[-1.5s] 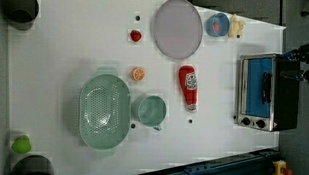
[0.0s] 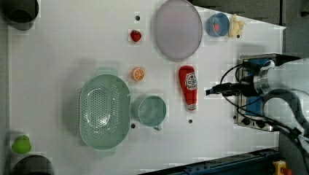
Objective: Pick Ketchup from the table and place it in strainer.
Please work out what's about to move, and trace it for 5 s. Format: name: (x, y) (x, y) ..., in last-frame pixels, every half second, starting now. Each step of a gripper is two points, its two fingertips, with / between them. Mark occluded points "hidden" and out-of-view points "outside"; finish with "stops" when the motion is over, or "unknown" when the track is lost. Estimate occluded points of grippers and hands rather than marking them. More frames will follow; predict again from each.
red plush ketchup bottle: (189, 87) (189, 87) (189, 87) (192, 85) (205, 79) (218, 74) (188, 90) (142, 108) (114, 112) (102, 113) (102, 113)
robot gripper: (206, 92)/(223, 93) (198, 85)/(213, 85) (181, 94)/(197, 93) (181, 95)/(192, 94) (192, 90)/(204, 90) (203, 85)/(217, 87) (174, 101)/(186, 103) (128, 118)/(141, 120) (112, 118)/(127, 120) (129, 113)/(146, 116) (183, 105)/(198, 116)

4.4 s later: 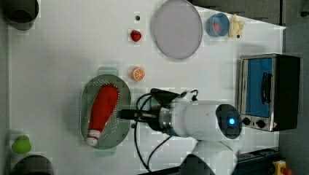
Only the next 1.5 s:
robot gripper: (118, 114)/(135, 116) (172, 107)/(188, 116) (227, 99)/(240, 115) (281, 92)/(292, 115)

